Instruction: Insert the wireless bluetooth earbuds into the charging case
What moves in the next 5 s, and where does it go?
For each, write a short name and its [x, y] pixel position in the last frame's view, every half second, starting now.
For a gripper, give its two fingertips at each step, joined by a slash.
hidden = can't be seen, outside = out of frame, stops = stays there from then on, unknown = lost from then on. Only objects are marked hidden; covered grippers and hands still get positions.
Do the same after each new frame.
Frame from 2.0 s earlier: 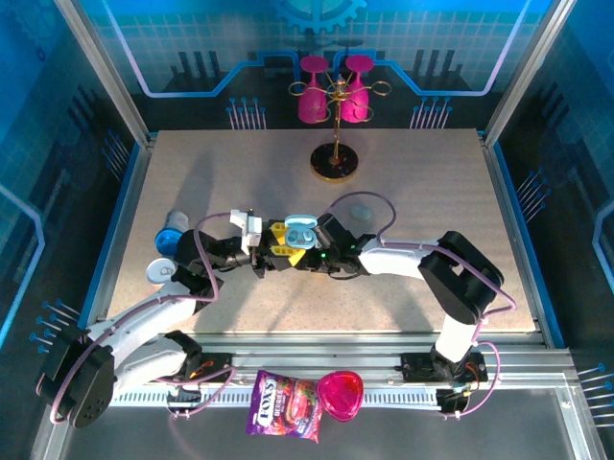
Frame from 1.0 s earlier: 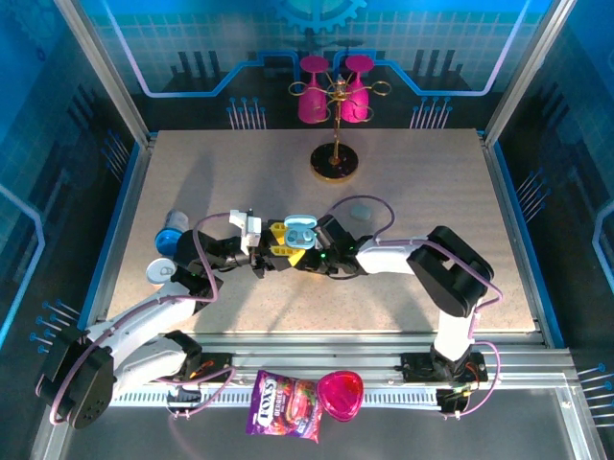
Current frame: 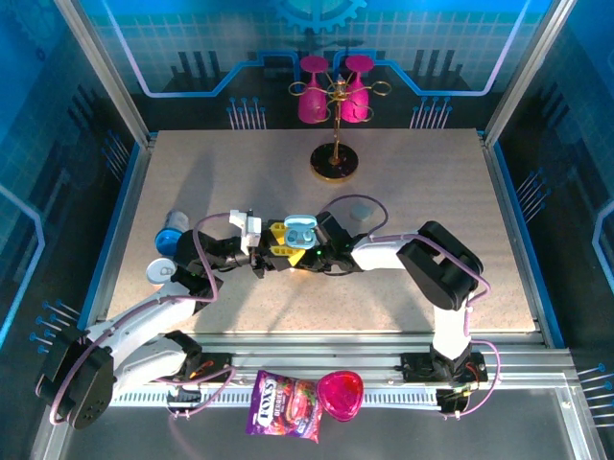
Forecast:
light blue charging case: [300, 232] [300, 228] [300, 225] [301, 219] [303, 215] [304, 215] [302, 214] [302, 213] [304, 219] [307, 223] [308, 226]
robot's left gripper: [303, 234]/[304, 247] [303, 233]/[304, 247] [302, 230]/[304, 243] [303, 221]/[307, 233] [304, 217]/[309, 228] [303, 217]/[309, 228] [302, 215]/[308, 226] [302, 214]/[308, 225] [306, 219]/[311, 231] stops
robot's right gripper: [290, 262]/[297, 263] [292, 262]/[296, 263] [303, 249]/[307, 249] [343, 227]/[348, 226] [321, 210]/[327, 208] [299, 213]/[304, 211] [294, 216]/[299, 214] [295, 215]/[308, 209] [317, 196]/[338, 191] [314, 205]/[335, 198] [329, 217]/[347, 213]

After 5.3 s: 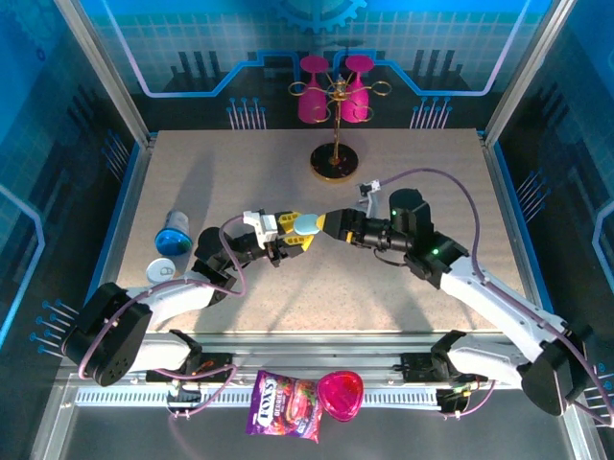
light blue charging case: [307, 225] [306, 223] [337, 231] [367, 238] [398, 245] hidden hidden hidden hidden hidden hidden
robot's left gripper: [308, 221]/[312, 233] [309, 219]/[313, 231] [302, 208]/[315, 242] [307, 231]/[322, 260] [308, 233]/[323, 262] [268, 214]/[293, 236] [242, 234]/[262, 255] [239, 246]/[254, 262] [245, 248]/[252, 257] [277, 219]/[284, 230] [308, 238]/[312, 251]
robot's right gripper: [319, 222]/[330, 226] [306, 220]/[307, 224] [330, 215]/[332, 218] [387, 224]/[392, 228] [392, 238]/[400, 244] [398, 222]/[420, 231] [340, 245]/[362, 235] [335, 247]/[356, 236] [338, 248]/[358, 239] [328, 242]/[342, 245] [318, 237]/[327, 246]

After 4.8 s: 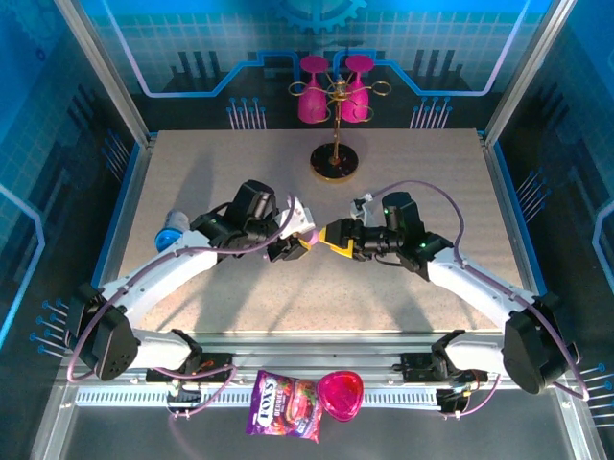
purple charging case: [307, 236] [311, 237] [316, 234] [323, 213] [323, 211] [319, 214] [320, 217] [319, 219] [319, 222] stops
robot's left gripper: [303, 233]/[307, 246] [310, 242]/[313, 255] [308, 223]/[318, 253] [319, 206]/[326, 235] [320, 208]/[323, 228] [320, 209]/[323, 228] [321, 213]/[323, 225] [317, 218]/[319, 229] [319, 222]/[319, 232] stops
robot's right gripper: [320, 237]/[331, 246] [316, 240]/[321, 245] [326, 228]/[328, 231] [333, 209]/[331, 212] [332, 208]/[330, 211] [329, 210]/[327, 214] [330, 208]/[325, 219] [336, 220]/[347, 212] [325, 235]/[347, 219] [326, 234]/[347, 218] [329, 226]/[349, 213]

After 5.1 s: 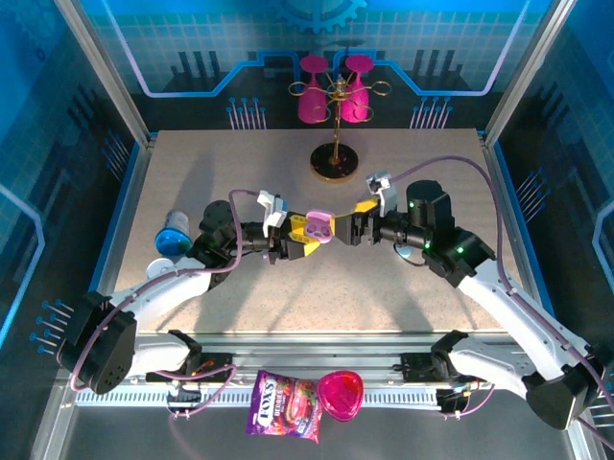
purple charging case: [319, 226] [308, 218] [298, 216] [288, 215] stops
robot's left gripper: [318, 229]/[318, 240] [307, 221]/[309, 232] [286, 213]/[290, 225] [286, 216]/[289, 229] stops
robot's right gripper: [333, 220]/[354, 208] [335, 212]/[356, 198] [324, 214]/[342, 213] [292, 227]/[307, 226] [285, 225]/[297, 221] [292, 232]/[300, 227] [296, 231]/[300, 229] [336, 259]/[340, 257] [343, 274]/[352, 270] [331, 280]/[342, 276] [314, 272]/[325, 269]

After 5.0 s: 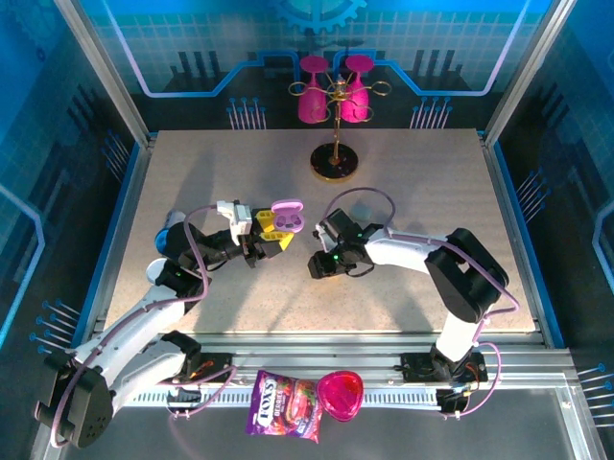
robot's right gripper: [314, 272]/[325, 269] [323, 258]/[335, 256] [322, 265]/[331, 264] [324, 268]/[329, 267] [322, 265]/[327, 264] [324, 265]/[328, 264] [329, 261]/[333, 261] [333, 267]/[339, 265] [335, 268]/[340, 266] [334, 264]/[339, 262] [358, 236]/[363, 236]

